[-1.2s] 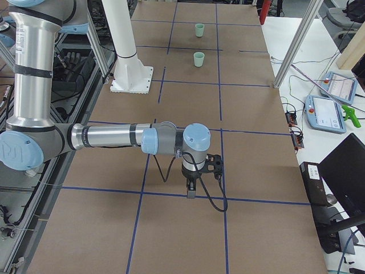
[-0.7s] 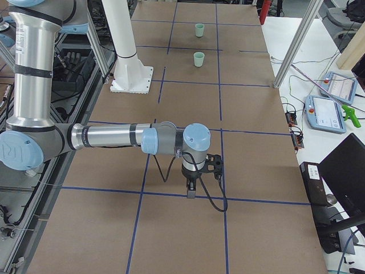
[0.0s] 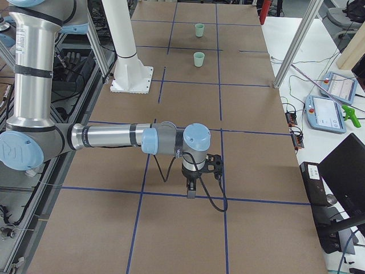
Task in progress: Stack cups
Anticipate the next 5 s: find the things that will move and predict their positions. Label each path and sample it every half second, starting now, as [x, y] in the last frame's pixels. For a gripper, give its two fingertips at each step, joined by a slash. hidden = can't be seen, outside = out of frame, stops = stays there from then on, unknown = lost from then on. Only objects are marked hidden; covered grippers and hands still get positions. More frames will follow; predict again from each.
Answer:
mint green cup: [200, 30] [200, 30] [200, 30] [200, 30] [200, 30] [202, 28] [203, 27] [204, 34] [204, 41] [202, 48] [200, 55]
right gripper: outside outside [201, 23]/[201, 20] [200, 27]/[200, 25] [200, 27]/[200, 26] [202, 25]/[202, 24] [203, 24]/[203, 23] [203, 31]/[203, 29] [203, 37]/[203, 36] [202, 41]/[202, 39] [202, 43]/[200, 41]

